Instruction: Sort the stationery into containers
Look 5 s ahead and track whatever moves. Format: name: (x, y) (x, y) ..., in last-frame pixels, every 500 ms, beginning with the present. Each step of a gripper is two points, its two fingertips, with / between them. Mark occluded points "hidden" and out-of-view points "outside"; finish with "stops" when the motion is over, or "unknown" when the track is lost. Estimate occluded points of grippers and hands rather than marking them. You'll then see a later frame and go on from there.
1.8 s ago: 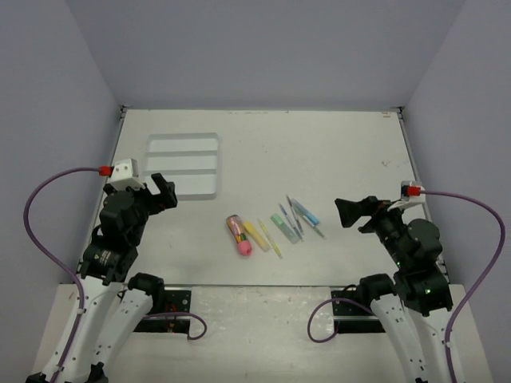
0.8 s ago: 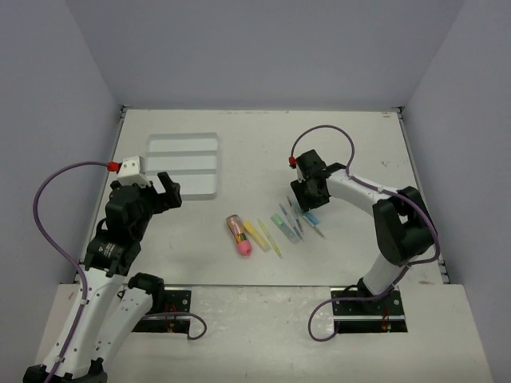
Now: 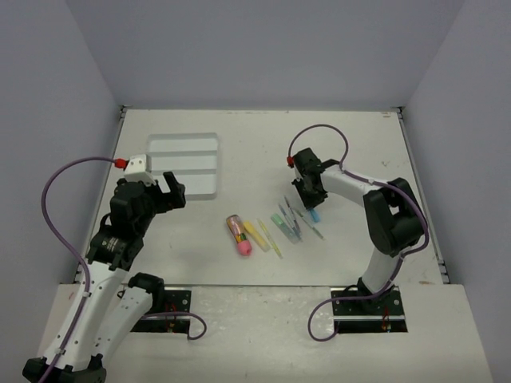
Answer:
blue highlighter: (310, 207) (269, 199) (256, 212) (244, 182) (194, 135) (178, 136) (181, 141) stops
green highlighter: (284, 228) (284, 228) (284, 228) (284, 228) (284, 228) (284, 228) (284, 228) (284, 228) (284, 228) (284, 228) (275, 219)
robot's left gripper: (154, 189)/(183, 186) (229, 191)/(237, 205) (251, 199)/(252, 209) (256, 188)/(256, 189) (175, 128)/(176, 126) (167, 134)/(167, 133) (166, 148)/(170, 127) (165, 119)/(174, 94) (189, 175)/(211, 168) (180, 186)/(206, 183) (210, 190)/(228, 190)
robot's right gripper: (309, 207)/(312, 206) (268, 200)/(269, 198) (253, 217)/(252, 215) (249, 213)/(250, 201) (295, 201)/(315, 197) (295, 213)/(314, 208) (290, 213)/(311, 209) (300, 203)/(309, 202) (283, 226)/(291, 223) (281, 231)/(288, 228) (268, 223)/(273, 221)

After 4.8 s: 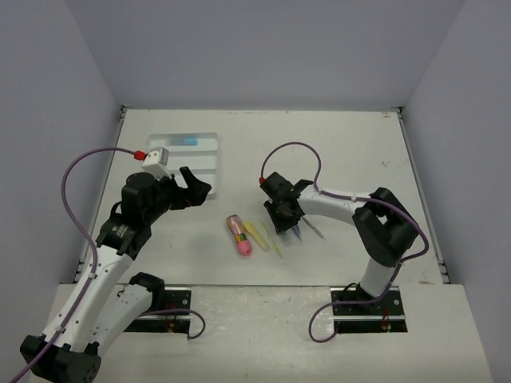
green highlighter: (283, 229) (266, 208) (261, 195) (225, 170) (176, 142) (176, 148) stops
yellow-orange highlighter: (256, 236) (256, 236) (256, 236) (256, 236) (256, 236) (256, 236) (256, 236) (257, 235) (260, 230) (252, 211) (242, 192)
pink-capped tube: (239, 235) (239, 235) (239, 235) (239, 235) (239, 235) (239, 235) (239, 235) (239, 234) (244, 233) (249, 232) (254, 230)
robot's left gripper: (185, 188)/(209, 186) (238, 190)/(250, 192) (260, 189)/(262, 189) (204, 140)/(205, 138) (172, 136)/(172, 134) (165, 145)/(167, 128) (180, 137)/(193, 118) (183, 169)/(202, 157) (191, 178)/(210, 170) (241, 185)/(249, 188) (252, 190)/(254, 190)
robot's right gripper: (279, 231)/(283, 229) (259, 202)/(263, 199) (259, 202)/(263, 199) (268, 202)/(294, 195) (276, 214)/(300, 206) (270, 222)/(293, 214) (258, 227)/(267, 222) (256, 239)/(264, 234) (259, 233)/(264, 230) (249, 207)/(255, 204) (249, 206)/(254, 203)

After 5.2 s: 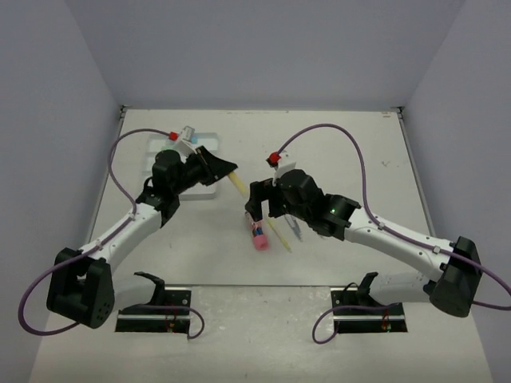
yellow-orange highlighter: (238, 183) (180, 143) (173, 139) stops
pink-capped tube: (256, 230) (248, 232) (249, 232) (253, 231) (254, 230) (248, 228) (231, 221) (223, 204) (184, 158) (173, 150) (179, 158)
robot's left gripper: (233, 166)/(235, 165) (164, 135)/(165, 131) (162, 146)/(166, 125) (154, 144)/(163, 123) (171, 188)/(191, 178) (204, 210)/(217, 207) (229, 213)/(232, 219) (229, 192)/(235, 191) (167, 156)/(172, 144) (170, 158)/(171, 146) (174, 167)/(174, 145)
robot's right gripper: (247, 205)/(273, 195) (279, 205)/(306, 201) (275, 215)/(301, 209) (258, 218)/(279, 211) (252, 241)/(267, 234) (246, 240)/(255, 234) (229, 240)/(234, 232) (233, 231)/(250, 217) (275, 221)/(299, 213) (287, 224)/(311, 216) (287, 226)/(311, 220)

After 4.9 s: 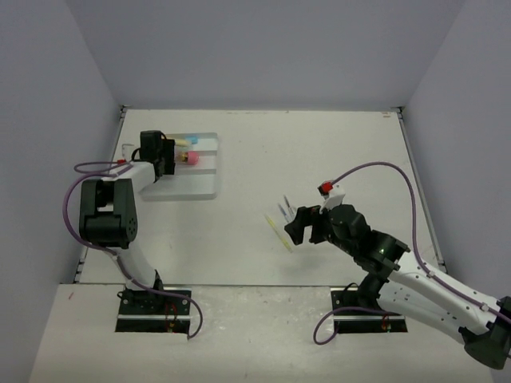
thin yellow pen: (279, 232) (279, 232) (278, 233) (264, 238) (237, 227) (234, 200) (210, 191) (182, 191) stops
robot's left gripper: (173, 163)/(173, 145) (168, 152)/(172, 126) (167, 181)/(183, 164) (217, 205)/(231, 202) (237, 216)/(237, 220) (236, 188)/(236, 188) (185, 180)/(185, 179) (167, 190)/(169, 172) (161, 167)/(167, 143) (169, 150)/(188, 138) (189, 157)/(207, 153)
robot's right gripper: (286, 226)/(310, 220) (284, 222)/(294, 220) (278, 239)/(284, 236) (264, 240)/(265, 240) (239, 234)/(239, 233) (242, 230)/(256, 218) (301, 201)/(325, 201) (297, 220)/(319, 218) (301, 221)/(310, 220) (302, 221)/(308, 219) (310, 212)/(311, 212)

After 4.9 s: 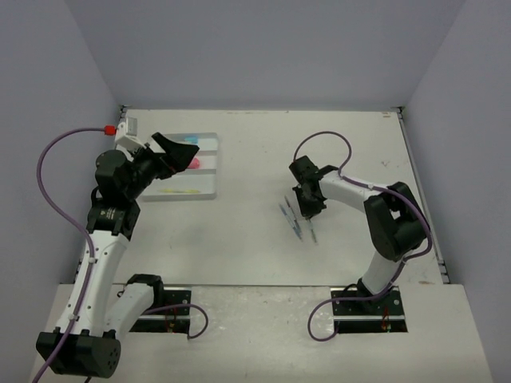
clear green pen: (310, 224) (280, 211) (278, 221) (216, 168) (175, 167) (177, 185) (176, 181) stops
clear dark purple pen: (293, 215) (293, 215) (293, 215) (293, 215) (293, 215) (293, 215) (293, 215) (296, 211) (269, 191) (263, 210) (216, 198)
robot's left gripper: (178, 154)/(197, 147) (259, 189)/(264, 201) (285, 198)/(286, 199) (208, 150)/(209, 150) (154, 163)/(154, 162) (157, 189)/(160, 165) (165, 170)/(176, 149) (175, 171)/(190, 157) (253, 195)/(256, 208) (265, 208)/(265, 208) (204, 160)/(205, 160)
robot's right gripper: (309, 217)/(309, 216) (279, 203)/(279, 203) (276, 214)/(276, 214) (290, 198)/(310, 192) (295, 209)/(316, 207) (297, 213)/(308, 212) (295, 218)/(300, 217) (295, 214)/(296, 214) (267, 200)/(267, 200) (262, 219)/(262, 218) (281, 206)/(305, 200)

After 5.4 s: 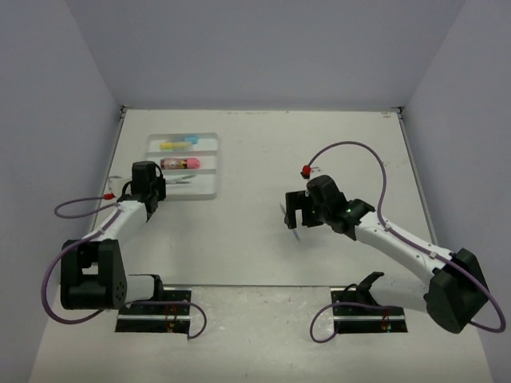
clear blue pen: (290, 223) (290, 223) (287, 223) (248, 214) (243, 210) (203, 184) (182, 176) (186, 184) (188, 191) stops
robot's left gripper: (162, 182)/(162, 182) (164, 191)/(163, 168) (168, 173)/(177, 153) (233, 196)/(236, 206) (244, 203)/(244, 204) (198, 147)/(198, 147) (168, 177)/(169, 167) (159, 179)/(166, 154) (121, 174)/(151, 164) (117, 186)/(151, 183) (118, 194)/(153, 191)
robot's right gripper: (286, 220)/(311, 215) (285, 228)/(303, 222) (289, 229)/(289, 228) (249, 222)/(249, 222) (246, 222)/(246, 222) (266, 202)/(284, 197) (281, 210)/(302, 206) (288, 209)/(311, 206) (341, 189)/(370, 191) (364, 204)/(395, 206) (360, 207)/(391, 209)

